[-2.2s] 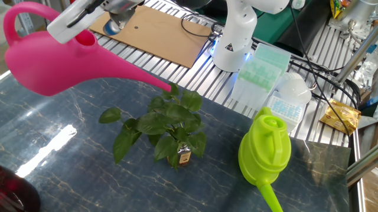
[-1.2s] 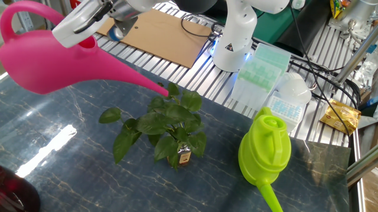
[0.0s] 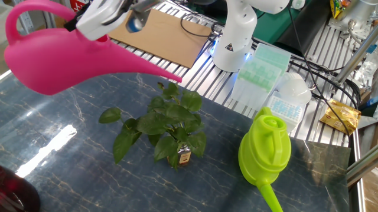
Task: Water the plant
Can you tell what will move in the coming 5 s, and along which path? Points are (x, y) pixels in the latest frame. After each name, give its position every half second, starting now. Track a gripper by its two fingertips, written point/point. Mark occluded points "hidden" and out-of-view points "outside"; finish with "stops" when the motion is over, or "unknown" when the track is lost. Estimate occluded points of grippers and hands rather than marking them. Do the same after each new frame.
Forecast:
pink watering can: (66, 57) (64, 58) (57, 61) (54, 64) (59, 71) (73, 77) (79, 79) (87, 81) (93, 83) stops
gripper: (71, 22)/(68, 27) (72, 22)/(68, 28) (66, 26)/(62, 31) (61, 29)/(57, 34) (60, 33)/(55, 38) (63, 36)/(57, 41) (70, 38)/(64, 43) (74, 42)/(68, 47) (69, 46)/(63, 52) stops

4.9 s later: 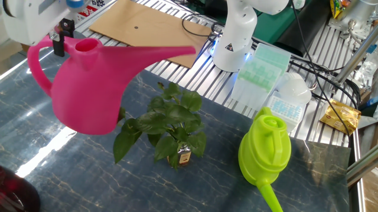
pink watering can: (94, 82) (96, 81) (97, 81) (108, 82) (128, 86) (157, 86) (186, 83) (203, 81) (203, 79) (202, 77) (216, 78)
gripper: (68, 47)/(62, 53) (65, 47)/(61, 53) (65, 47)/(62, 53) (78, 50)/(74, 57) (98, 51)/(94, 58) (125, 49)/(121, 57) (162, 43)/(158, 50) (178, 44)/(175, 51) (179, 43)/(175, 50) (177, 43)/(176, 51) (185, 43)/(184, 51)

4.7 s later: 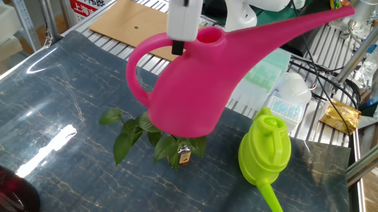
pink watering can: (201, 75) (225, 80) (239, 98) (257, 121) (274, 143) (272, 149) (271, 154) (274, 152) (276, 150) (280, 149) (279, 158)
gripper: (178, 43)/(177, 51) (197, 45)/(196, 53) (228, 55)/(227, 63) (255, 80)/(254, 88) (258, 101)/(256, 108) (255, 112)/(254, 120) (253, 120)/(252, 127) (260, 115)/(259, 122) (260, 114)/(259, 121) (263, 115)/(263, 122) (264, 122)/(265, 130)

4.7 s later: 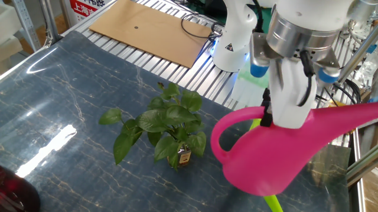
pink watering can: (281, 148) (277, 164) (274, 181) (270, 196) (266, 200) (261, 203) (253, 206) stops
gripper: (263, 115)/(264, 123) (265, 127)/(265, 135) (264, 148)/(264, 156) (260, 165)/(260, 173) (253, 172)/(253, 180) (252, 173)/(252, 181) (252, 173)/(252, 181) (251, 166)/(252, 191) (254, 154)/(256, 188) (248, 144)/(251, 179) (235, 131)/(245, 165)

